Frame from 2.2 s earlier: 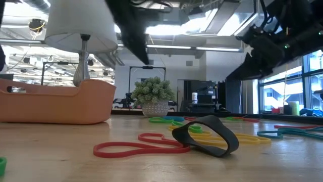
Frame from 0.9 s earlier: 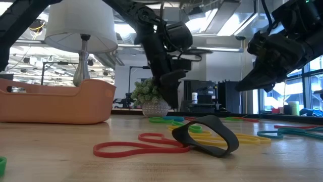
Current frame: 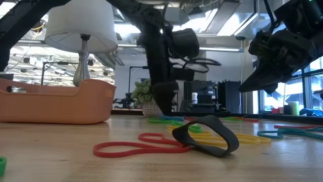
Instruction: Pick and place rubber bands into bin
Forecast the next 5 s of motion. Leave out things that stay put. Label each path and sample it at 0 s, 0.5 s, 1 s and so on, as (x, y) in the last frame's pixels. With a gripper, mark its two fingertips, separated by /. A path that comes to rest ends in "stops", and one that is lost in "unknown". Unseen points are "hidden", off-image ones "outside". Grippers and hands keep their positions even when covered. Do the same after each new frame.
small blue rubber band: (173, 118) (147, 56) (84, 74) hidden hidden hidden hidden hidden hidden hidden hidden
robot's left gripper: (168, 117)/(168, 117) (143, 57)/(143, 57) (85, 77)/(85, 77) (65, 104)/(65, 104) (61, 104)/(61, 104) (59, 103)/(60, 103) (80, 78)/(80, 78) (86, 67)/(86, 67) (102, 69)/(101, 69) (98, 66)/(98, 66) (89, 66)/(89, 66)
robot's right gripper: (240, 89)/(240, 90) (240, 90)/(240, 91) (240, 90)/(240, 90) (240, 89)/(240, 89) (238, 86)/(238, 87) (234, 79)/(234, 80) (236, 83)/(235, 83) (233, 77)/(233, 77) (262, 82)/(262, 82) (293, 98)/(293, 98) (292, 122)/(292, 120)

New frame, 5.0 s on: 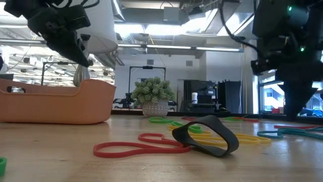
long red rubber band: (298, 127) (298, 127) (292, 120) (293, 124) (295, 127) (295, 127) (293, 126) (280, 105) (238, 88) (210, 86) (195, 97)
long teal rubber band: (303, 130) (303, 130) (303, 130) (303, 130) (303, 130) (303, 130) (303, 130) (300, 129) (264, 128) (242, 128) (239, 127)
robot's left gripper: (89, 66)/(89, 66) (88, 67)/(88, 67) (88, 67)/(88, 67) (92, 63)/(92, 63) (92, 63)/(92, 63) (96, 59)/(96, 59) stops
robot's right gripper: (292, 122)/(292, 120) (293, 131)/(293, 131) (269, 94)/(269, 94) (242, 53)/(242, 53) (291, 124)/(293, 125) (285, 129)/(286, 128) (284, 130)/(284, 130) (257, 78)/(257, 78) (215, 27)/(215, 27) (211, 71)/(211, 71) (181, 94)/(181, 93)

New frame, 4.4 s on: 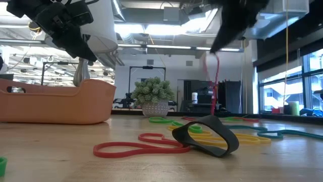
long red rubber band: (212, 84) (198, 95) (182, 96) (151, 72) (111, 51) (86, 64) (71, 72) hidden hidden hidden hidden
robot's left gripper: (96, 60)/(96, 60) (96, 60)/(96, 60) (96, 60)/(96, 60) (96, 60)/(96, 60) (98, 61)/(98, 61) (88, 42)/(88, 41) (86, 32)/(86, 32) (85, 32)/(85, 32) (84, 33)/(84, 33) (81, 35)/(81, 35) (88, 51)/(88, 50)
robot's right gripper: (211, 56)/(211, 56) (186, 97)/(186, 97) (173, 75)/(173, 75) (152, 43)/(152, 43) (116, 8)/(116, 8) (85, 26)/(85, 26) (73, 73)/(73, 73) (80, 92)/(81, 93) (85, 81)/(88, 82) (114, 63)/(114, 63) (193, 51)/(193, 51)

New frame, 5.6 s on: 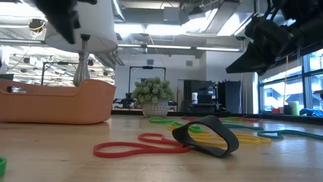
robot's left gripper: (72, 44)/(71, 44) outside outside outside outside outside (6, 12)/(5, 12) (68, 19)/(68, 19) (53, 66)/(53, 66) (27, 98)/(27, 98) (63, 107)/(64, 107)

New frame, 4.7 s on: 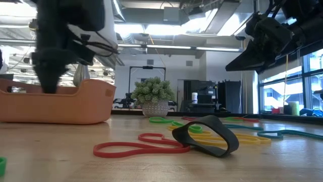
robot's left gripper: (53, 101)/(53, 101) (58, 116)/(58, 116) (59, 118)/(62, 119) (62, 92)/(64, 93) (82, 74)/(82, 74) (87, 54)/(87, 54) (92, 51)/(91, 51) stops
robot's right gripper: (226, 68)/(226, 68) (225, 68)/(225, 68) (226, 68)/(225, 68) (226, 69)/(226, 69) (226, 69)/(226, 69) (221, 57)/(221, 57) (206, 64)/(206, 65) (219, 102)/(216, 103) (226, 121)/(222, 121) (227, 121)/(222, 121) (227, 139)/(222, 138)

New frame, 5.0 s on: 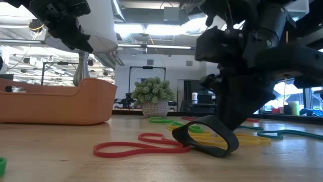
long yellow rubber band: (232, 140) (227, 131) (224, 95) (174, 52) (120, 40) (89, 61) hidden hidden hidden hidden hidden
robot's left gripper: (92, 51)/(92, 51) (92, 51)/(92, 51) (92, 51)/(91, 51) (93, 52)/(93, 51) (95, 52)/(94, 52) (90, 41)/(90, 40) (87, 50)/(87, 50) (83, 45)/(83, 45) (82, 47)/(82, 47) stops
robot's right gripper: (227, 139)/(222, 138) (229, 133)/(229, 133) (218, 55)/(218, 55) (173, 24)/(173, 24) (132, 7)/(132, 7) (93, 44)/(93, 44) (70, 75)/(70, 75) (80, 94)/(81, 95) (83, 89)/(88, 91) (104, 74)/(104, 74) (174, 57)/(174, 57)

